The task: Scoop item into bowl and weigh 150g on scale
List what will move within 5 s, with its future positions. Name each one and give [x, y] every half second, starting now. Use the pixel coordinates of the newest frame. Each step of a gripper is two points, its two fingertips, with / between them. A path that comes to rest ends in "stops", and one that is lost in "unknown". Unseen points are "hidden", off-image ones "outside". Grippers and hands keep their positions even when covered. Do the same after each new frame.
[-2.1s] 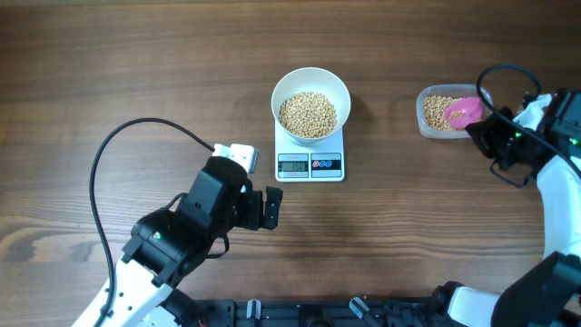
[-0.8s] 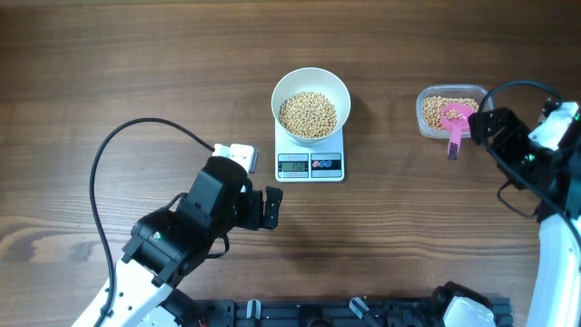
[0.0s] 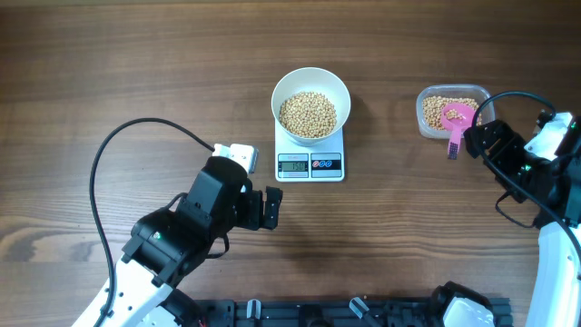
robot's right gripper: [467, 132]/[498, 163] [480, 133]/[517, 162] [457, 160]/[514, 164] [428, 167]/[482, 161] [418, 169]/[470, 162] [420, 168]/[472, 163] [420, 168]/[472, 163] [428, 166]/[480, 165] stops

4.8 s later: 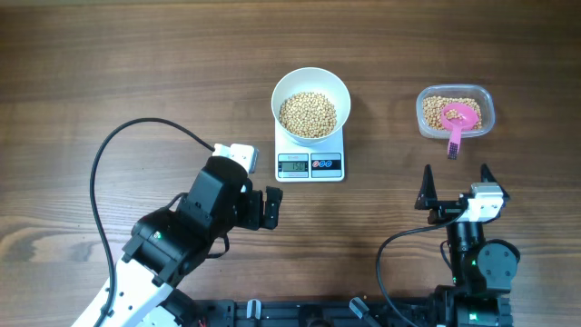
robot's left gripper: [235, 184]/[281, 194] [234, 183]/[279, 194] [170, 175]/[218, 169] [149, 178]/[196, 171] [146, 173]/[192, 167] [149, 166]/[195, 163] [162, 172]/[208, 174] [155, 173]/[204, 174] [145, 175]/[195, 172] stops

